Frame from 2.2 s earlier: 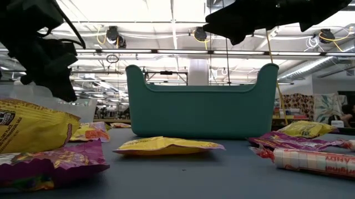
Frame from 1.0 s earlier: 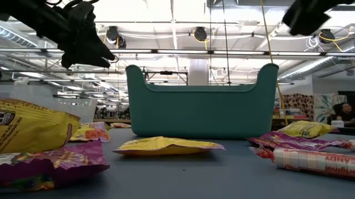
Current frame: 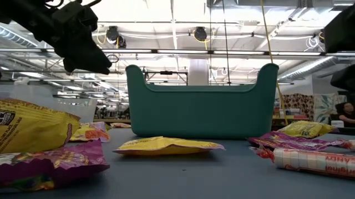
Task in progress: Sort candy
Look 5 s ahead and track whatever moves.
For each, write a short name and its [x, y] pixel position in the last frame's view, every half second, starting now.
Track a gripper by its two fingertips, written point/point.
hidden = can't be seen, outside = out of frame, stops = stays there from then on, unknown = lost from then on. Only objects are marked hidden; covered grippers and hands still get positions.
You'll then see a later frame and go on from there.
red and white candy roll: [352, 145] [349, 122] [347, 99] hidden hidden hidden hidden [192, 1] [195, 2] hidden [183, 1]
robot's left gripper: [109, 72]/[110, 65] [108, 71]/[110, 64] [111, 67]/[112, 59] [124, 21]/[119, 8] [123, 2]/outside outside outside outside outside outside outside

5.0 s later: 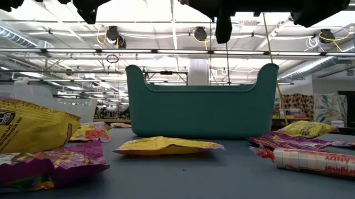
red and white candy roll: [183, 1] hidden hidden hidden [147, 1] [147, 2] [149, 3] [145, 40] [137, 102] [146, 136] [150, 137]
robot's left gripper: outside outside outside outside outside outside outside outside outside [114, 53]/[112, 49] [105, 54]/[101, 49]
robot's right gripper: outside outside outside outside outside outside outside outside/[153, 10] [142, 3]/[153, 16] [148, 7]/[155, 21] outside/[176, 7]

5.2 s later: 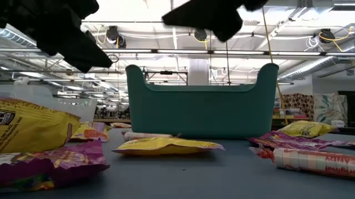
red and white candy roll: [151, 138] [151, 138] [151, 138] [150, 138] [145, 138] [139, 97] [139, 52] [137, 48] [135, 45] [132, 38] [129, 17]
yellow candy packet: [167, 146] [165, 146] [161, 145] [160, 145] [164, 146] stops
robot's left gripper: [109, 65]/[105, 61] [103, 79]/[97, 76] [103, 79]/[97, 76] [103, 79]/[97, 76] [103, 79]/[97, 76] [114, 43]/[107, 37] [123, 27]/[100, 6] [119, 47]/[97, 30] [126, 49]/[110, 38] [121, 45]/[116, 42] [120, 20]/[114, 16]
robot's right gripper: outside/[164, 27] [132, 113]/[150, 111] [138, 132]/[153, 128] [145, 136]/[157, 131] [148, 142]/[151, 140] [143, 96]/[145, 96] [144, 55]/[146, 56] [138, 46]/[140, 48] [139, 46]/[141, 48] [138, 46]/[141, 48] [154, 18]/[162, 29]

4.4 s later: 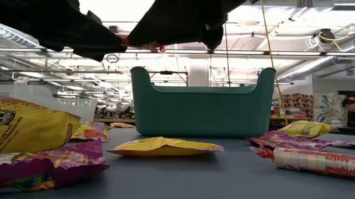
red and white candy roll: [133, 42] [129, 21] hidden hidden hidden hidden [105, 16] [100, 36] [70, 73] hidden hidden
robot's left gripper: [122, 45]/[115, 41] [122, 34]/[115, 30] outside outside outside outside [110, 13]/[111, 11] [94, 34]/[94, 32] [58, 77]/[59, 77] [65, 81]/[68, 82] [101, 53]/[103, 44]
robot's right gripper: [138, 46]/[141, 48] [145, 39]/[153, 45] outside outside outside outside outside outside outside outside outside/[337, 11]

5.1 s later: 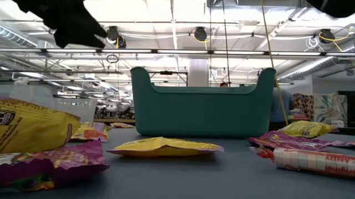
red and white candy roll: [321, 162] [321, 162] [321, 162] [299, 83] [282, 23] hidden hidden hidden hidden hidden hidden
robot's left gripper: [105, 45]/[106, 35] [109, 44]/[110, 35] [112, 39]/[112, 29] [112, 39]/[112, 29] [121, 21]/[119, 6] [132, 2]/outside [132, 1]/outside [132, 1]/outside [132, 1]/outside [132, 1]/outside outside
robot's right gripper: outside/[327, 29] outside/[307, 135] outside/[336, 186] outside/[348, 168] outside outside outside outside outside outside outside

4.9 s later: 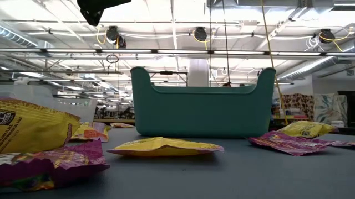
red and white candy roll: hidden hidden hidden hidden hidden hidden hidden [113, 12] [78, 57] [70, 76] [63, 91]
robot's left gripper: outside outside outside outside outside outside outside outside [84, 49]/[85, 48] [76, 71]/[78, 70] [69, 85]/[72, 84]

